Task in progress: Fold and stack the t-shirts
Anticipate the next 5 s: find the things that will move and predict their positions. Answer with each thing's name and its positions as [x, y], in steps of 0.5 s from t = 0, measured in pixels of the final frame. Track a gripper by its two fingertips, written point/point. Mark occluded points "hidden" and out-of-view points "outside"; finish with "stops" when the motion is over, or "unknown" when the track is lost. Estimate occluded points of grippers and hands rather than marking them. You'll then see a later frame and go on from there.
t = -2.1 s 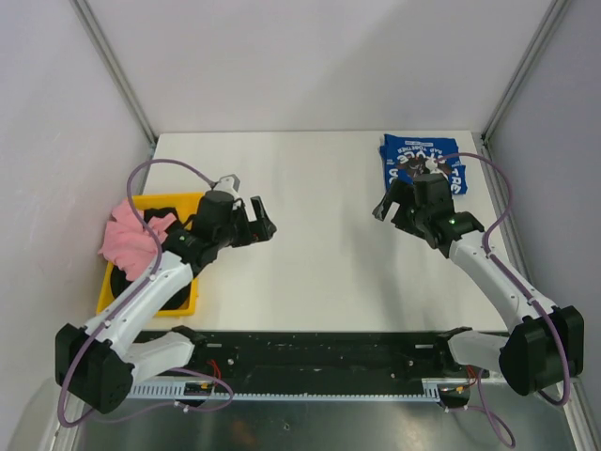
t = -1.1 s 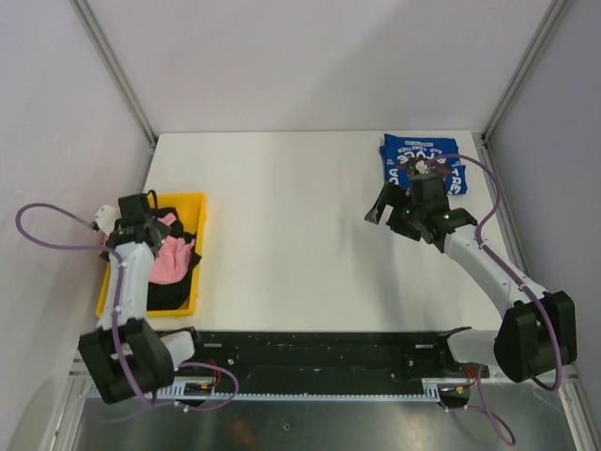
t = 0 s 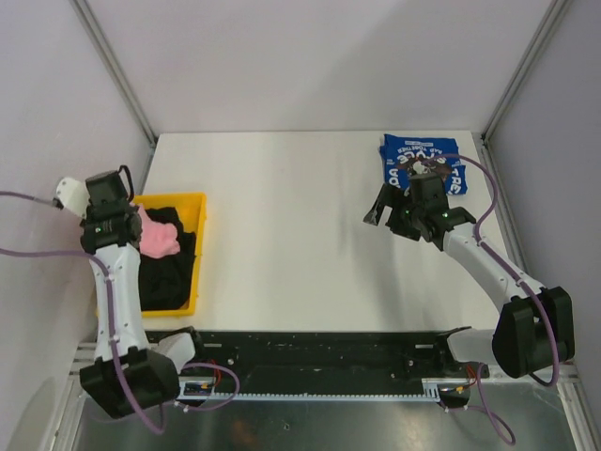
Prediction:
pink t-shirt: [143, 232] [251, 188] [290, 242] [296, 251] [296, 251] [296, 251] [305, 248] [341, 239] stops
robot's left gripper: [118, 218]/[118, 218] [227, 167]/[227, 167] [267, 222]/[295, 220] [244, 246]/[269, 240] [245, 249]/[269, 244] [246, 252]/[270, 247] [248, 258]/[272, 252] [264, 266]/[282, 263] [279, 260]/[289, 259] [282, 262]/[287, 261] [270, 238]/[270, 238]
robot's right gripper: [366, 219]/[393, 230] [374, 210]/[401, 222] [370, 215]/[398, 225] [319, 257]/[340, 255] [305, 266]/[321, 261] [308, 268]/[314, 266] [327, 243]/[327, 243] [388, 212]/[388, 212] [397, 213]/[397, 213] [397, 212]/[397, 212] [415, 206]/[415, 206]

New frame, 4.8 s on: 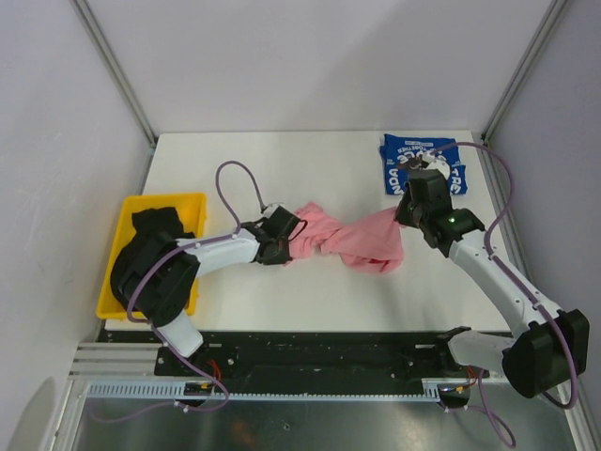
pink t-shirt: [344, 239] [341, 230] [338, 222] [332, 216] [331, 229] [333, 250] [334, 252] [334, 254] [334, 255] [334, 254] [297, 237]
robot's left gripper: [280, 258]/[280, 258] [240, 180]/[240, 180] [231, 186]/[231, 186] [232, 196]/[232, 196] [182, 111]/[182, 111] [279, 59]/[279, 59] [310, 217]/[313, 217] [292, 268]/[301, 269] [294, 284]/[305, 286] [300, 286]/[300, 286] [257, 209]/[257, 209]
robot's right gripper: [401, 210]/[401, 210] [441, 200]/[441, 200] [450, 201]/[450, 201] [450, 197]/[450, 197] [381, 205]/[381, 205] [424, 191]/[424, 191] [412, 226]/[412, 226] [408, 223]/[408, 223] [406, 224]/[406, 224] [405, 224]/[405, 224] [397, 216]/[397, 216]

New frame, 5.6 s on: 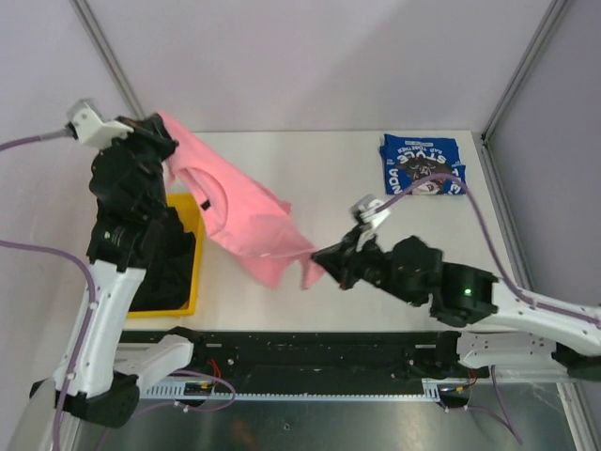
pink t-shirt: [242, 212] [288, 207] [326, 218] [337, 228] [340, 230] [340, 230] [340, 230] [338, 227] [346, 227] stops
robot's left gripper: [157, 111]/[157, 111] [279, 68]/[279, 68] [395, 217]/[395, 217] [347, 162]/[366, 163] [261, 259]/[274, 256] [265, 261]/[278, 258] [278, 256]/[283, 254] [262, 228]/[262, 228] [307, 219]/[325, 221] [280, 210]/[290, 209] [282, 212]/[292, 211]
robot's right gripper: [312, 254]/[312, 254] [368, 202]/[368, 202] [418, 262]/[418, 262] [427, 250]/[427, 250] [425, 240]/[425, 240] [419, 242]/[419, 242] [414, 242]/[414, 242] [405, 243]/[405, 243] [415, 250]/[415, 250] [429, 252]/[429, 252] [432, 252]/[432, 252]

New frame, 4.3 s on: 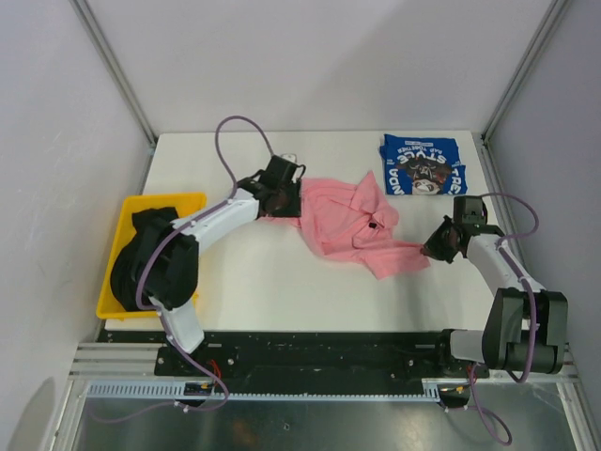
robot's left gripper: [286, 213]/[299, 213] [281, 216]/[291, 215] [286, 205]/[295, 203] [284, 207]/[295, 205] [284, 208]/[294, 205] [291, 207]/[294, 206] [282, 196]/[282, 196] [244, 222]/[244, 222] [255, 203]/[267, 199] [242, 227]/[251, 224] [250, 233]/[259, 230]
robot's right gripper: [424, 252]/[424, 252] [432, 252]/[432, 252] [432, 253]/[432, 253] [431, 252]/[431, 252] [431, 251]/[431, 251] [431, 251]/[431, 251] [435, 250]/[435, 250] [447, 247]/[447, 247] [446, 244]/[446, 244] [444, 243]/[444, 243] [437, 242]/[437, 242]

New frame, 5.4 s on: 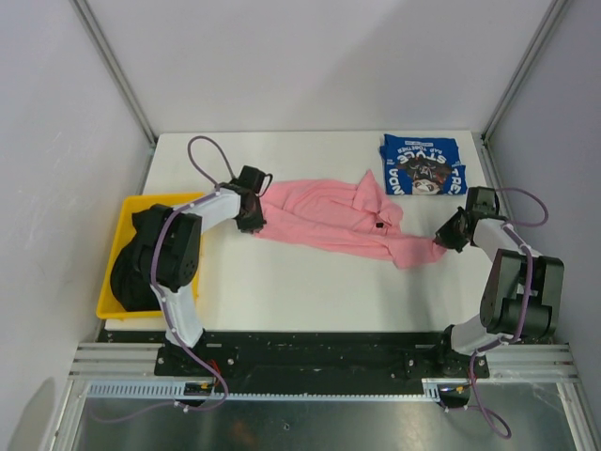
pink t-shirt: [342, 221] [342, 220] [331, 210] [322, 230] [318, 226] [321, 145] [322, 109] [326, 177] [329, 222] [332, 231] [332, 231]
robot's left gripper: [254, 231]/[257, 231] [245, 215]/[245, 215] [207, 187]/[207, 187] [168, 191]/[168, 191] [199, 149]/[199, 149] [184, 38]/[184, 38] [189, 131]/[189, 131] [214, 249]/[214, 249] [209, 264]/[209, 264] [210, 277]/[215, 271] [224, 292]/[227, 289]
robot's right gripper: [436, 240]/[436, 240] [435, 230]/[435, 230] [440, 201]/[440, 201] [463, 203]/[463, 203] [461, 151]/[461, 151] [451, 51]/[451, 51] [450, 142]/[450, 142] [422, 268]/[422, 268] [429, 290]/[429, 290] [429, 299]/[429, 299] [427, 292]/[427, 292]

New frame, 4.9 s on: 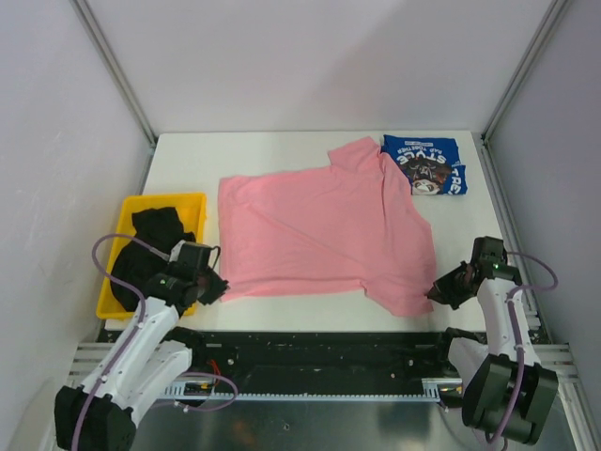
robot's left gripper: [224, 290]/[226, 287] [220, 287]/[223, 285] [225, 276]/[226, 275] [224, 258]/[226, 258] [214, 276]/[217, 273] [214, 294]/[219, 290] [217, 295]/[221, 292] [217, 292]/[217, 292] [207, 303]/[207, 303] [205, 278]/[205, 278] [215, 257]/[215, 257]
robot's right gripper: [427, 295]/[427, 295] [428, 276]/[428, 276] [428, 274]/[428, 274] [428, 274]/[428, 274] [428, 275]/[428, 275] [429, 275]/[429, 275] [429, 275]/[429, 275] [432, 283]/[432, 283] [426, 301]/[426, 301] [425, 286]/[425, 286] [419, 250]/[419, 250]

